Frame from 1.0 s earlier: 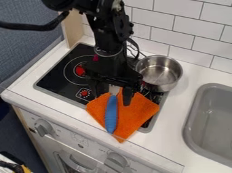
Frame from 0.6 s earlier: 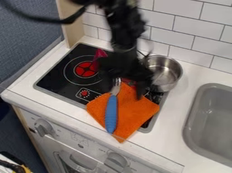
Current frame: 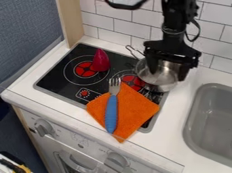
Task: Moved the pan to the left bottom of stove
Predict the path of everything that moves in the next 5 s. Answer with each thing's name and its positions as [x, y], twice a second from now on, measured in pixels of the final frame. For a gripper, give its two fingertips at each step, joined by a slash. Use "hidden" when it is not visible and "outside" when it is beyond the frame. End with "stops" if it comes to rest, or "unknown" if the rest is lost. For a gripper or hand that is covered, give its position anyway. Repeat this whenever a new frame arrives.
silver pan with wire handle: [158, 73] [158, 73] [155, 74] [143, 73] [102, 63] [54, 72] [42, 77] [60, 77] [67, 78] stops
black robot gripper: [153, 73]/[181, 81] [161, 84]/[185, 91] [169, 86]/[177, 91] [162, 82]/[168, 85] [123, 67]/[129, 71] [73, 75]/[79, 78] [60, 82]/[65, 85] [76, 84]/[82, 87] [79, 81]/[96, 86] [76, 76]/[104, 83] [78, 70]/[105, 78]

